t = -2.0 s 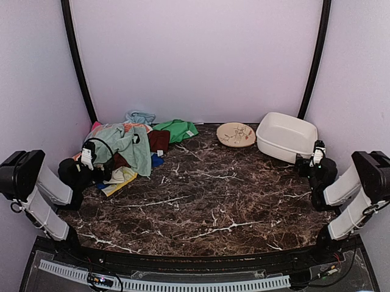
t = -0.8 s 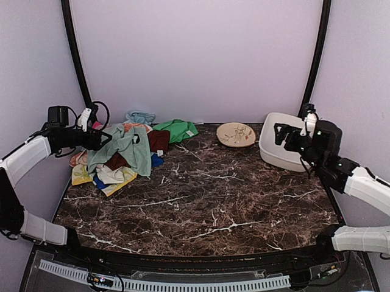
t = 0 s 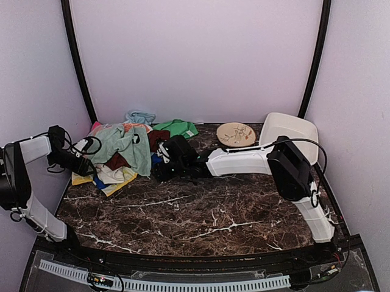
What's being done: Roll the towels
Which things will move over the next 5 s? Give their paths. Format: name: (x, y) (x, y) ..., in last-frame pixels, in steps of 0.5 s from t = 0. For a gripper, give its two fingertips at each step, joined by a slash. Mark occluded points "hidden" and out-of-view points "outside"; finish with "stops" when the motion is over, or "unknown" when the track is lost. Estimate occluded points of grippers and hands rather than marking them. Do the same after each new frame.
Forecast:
mint green panda towel: (125, 146) (125, 146) (129, 145) (131, 141) (132, 140) (129, 152) (126, 152) (138, 139) (159, 145) (192, 182) (192, 182)
robot's left gripper: (86, 167)/(95, 171) (87, 168)/(93, 171) (95, 135)/(96, 135) (124, 84)/(125, 85) (110, 78)/(110, 79) (104, 92)/(104, 93) (106, 96)/(107, 97) (108, 97)/(109, 98) (131, 95)/(132, 96) (132, 201)/(132, 214) (150, 172)/(153, 181)
robot's right gripper: (152, 173)/(167, 167) (152, 180)/(166, 174) (164, 166)/(177, 162) (154, 163)/(172, 155) (147, 176)/(165, 166) (160, 175)/(177, 166) (147, 186)/(155, 181) (147, 186)/(147, 186) (213, 124)/(213, 124) (222, 208)/(238, 196) (239, 172)/(255, 170)

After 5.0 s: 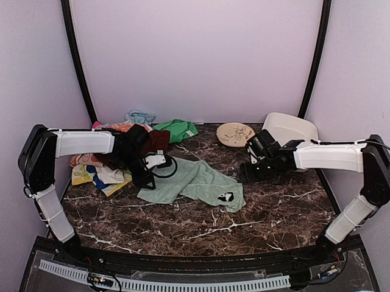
mint green panda towel: (192, 182) (192, 182) (192, 187) (192, 191) (193, 195) (193, 195) (193, 195) (193, 195) (193, 195) (193, 190) (195, 172)
robot's left gripper: (151, 179)/(154, 188) (147, 191)/(148, 199) (141, 209)/(141, 217) (148, 167)/(151, 177) (149, 176)/(152, 185) (148, 171)/(152, 180) (149, 173)/(152, 181) (151, 167)/(155, 176) (150, 170)/(154, 177) (154, 174)/(154, 175) (143, 147)/(144, 148)
robot's right gripper: (240, 177)/(255, 175) (233, 191)/(242, 190) (250, 176)/(250, 176) (247, 188)/(259, 186) (254, 166)/(267, 166) (253, 179)/(263, 178) (257, 176)/(268, 176) (255, 177)/(265, 177) (257, 177)/(261, 177) (259, 174)/(259, 174) (262, 154)/(262, 154)

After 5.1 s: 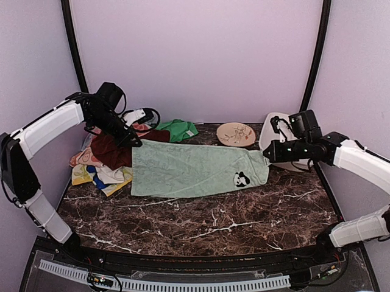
mint green panda towel: (195, 169) (199, 190) (197, 190) (196, 190) (195, 187) (194, 182) (193, 179) (193, 203) (192, 207) (194, 205) (195, 204)
robot's left gripper: (140, 144)/(140, 145) (118, 154)/(118, 156) (125, 171)/(126, 172) (136, 160)/(137, 161) (139, 152)/(140, 154) (136, 152)/(137, 153) (119, 161)/(120, 162) (116, 174)/(116, 176) (133, 172)/(133, 173) (138, 162)/(138, 163) (128, 180)/(129, 181)
robot's right gripper: (264, 154)/(264, 154) (279, 160)/(279, 160) (275, 175)/(275, 175) (264, 162)/(264, 162) (262, 163)/(262, 163) (259, 153)/(259, 153) (272, 154)/(272, 154) (275, 164)/(275, 164) (262, 168)/(262, 168) (258, 165)/(258, 165) (262, 184)/(262, 184)

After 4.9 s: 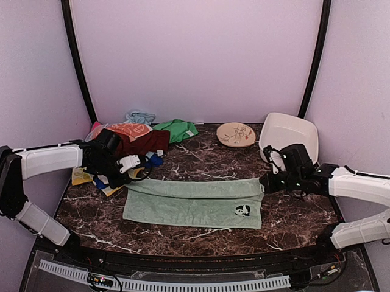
mint green panda towel: (195, 203) (195, 207) (196, 212) (194, 211) (192, 210) (192, 210) (193, 209) (195, 204) (196, 201) (196, 203) (196, 204)
robot's left gripper: (129, 180)/(129, 181) (127, 189)/(127, 191) (128, 197)/(129, 199) (130, 187)/(131, 188) (130, 188)/(131, 189) (130, 188)/(131, 189) (130, 187)/(130, 189) (134, 165)/(134, 166) (134, 172)/(135, 174) (134, 183)/(135, 184) (135, 184)/(136, 185)
robot's right gripper: (260, 180)/(260, 180) (263, 193)/(263, 193) (263, 194)/(263, 194) (252, 195)/(260, 192) (249, 192)/(258, 190) (247, 198)/(251, 198) (251, 192)/(251, 192) (257, 169)/(257, 169) (263, 177)/(264, 177) (260, 190)/(264, 189) (248, 182)/(253, 181)

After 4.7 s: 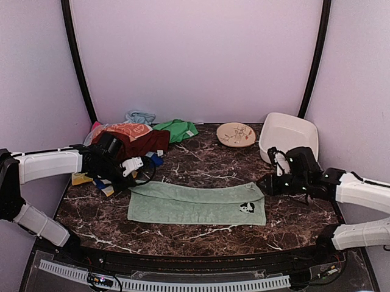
robot's left gripper: (135, 183)/(135, 185) (136, 184)/(136, 185) (136, 184)/(136, 185) (136, 185)/(136, 186) (136, 185)/(136, 186) (136, 185)/(137, 186) (138, 171)/(139, 172) (138, 168)/(139, 169) (136, 194)/(136, 195) (133, 197)/(134, 198) (132, 201)/(133, 202)
robot's right gripper: (257, 183)/(264, 182) (249, 188)/(253, 187) (246, 176)/(252, 175) (248, 185)/(252, 184) (249, 185)/(255, 184) (249, 185)/(249, 185) (254, 165)/(254, 165) (258, 168)/(258, 168) (260, 189)/(260, 189) (265, 196)/(265, 196) (266, 203)/(266, 203)

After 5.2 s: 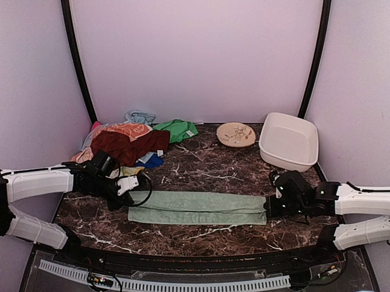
robot's left gripper: (132, 201)/(133, 203) (131, 204)/(132, 213) (131, 202)/(132, 210) (137, 200)/(138, 204) (137, 196)/(138, 200) (137, 205)/(138, 208) (135, 201)/(137, 209) (136, 194)/(138, 202) (135, 197)/(137, 206) stops
robot's right gripper: (265, 205)/(265, 205) (264, 211)/(269, 211) (266, 196)/(274, 197) (258, 211)/(261, 211) (266, 212)/(269, 212) (256, 217)/(258, 217) (257, 200)/(265, 202) (257, 201)/(266, 202) (253, 203)/(262, 204) (259, 205)/(269, 205) (256, 204)/(256, 204)

